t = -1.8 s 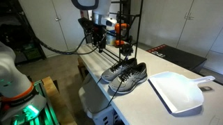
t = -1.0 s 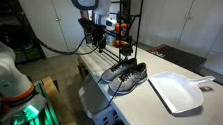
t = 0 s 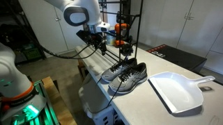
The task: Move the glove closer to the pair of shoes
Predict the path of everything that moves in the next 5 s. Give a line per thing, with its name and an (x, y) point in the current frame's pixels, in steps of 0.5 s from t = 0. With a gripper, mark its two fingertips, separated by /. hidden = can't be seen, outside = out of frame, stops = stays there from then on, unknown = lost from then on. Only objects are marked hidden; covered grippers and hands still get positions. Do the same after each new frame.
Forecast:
gripper: (103, 56)/(97, 51) (106, 50)/(100, 45) (106, 46)/(100, 42) (107, 45)/(101, 41) (115, 44)/(109, 42) (117, 50)/(111, 49) (119, 50)/(112, 49) (119, 51)/(112, 50) (121, 50)/(115, 49) (124, 49)/(117, 48) (125, 51)/(118, 49)

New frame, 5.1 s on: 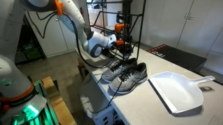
black glove: (126, 50) (126, 50) (126, 49) (126, 49) (126, 49) (126, 49) (126, 48) (125, 48) (123, 48) (122, 47) (120, 45)
gripper: (124, 52)/(118, 50) (123, 53)/(116, 50) (122, 52)/(115, 49) (124, 52)/(117, 49) (125, 52)/(118, 49) (126, 51)/(121, 49) (124, 50)/(124, 50) (121, 49)/(121, 49) (120, 50)/(120, 49) (119, 47)/(118, 47) (116, 44)/(116, 44)

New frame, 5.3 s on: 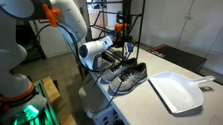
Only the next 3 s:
black glove: (118, 43) (113, 44) (106, 45) (100, 48) hidden hidden (99, 58)
gripper: (116, 43)/(115, 43) (111, 44)/(111, 44) (102, 46)/(101, 45) (94, 49)/(94, 49) (98, 54)/(98, 54) (97, 54)/(91, 51) (97, 49)/(89, 46)

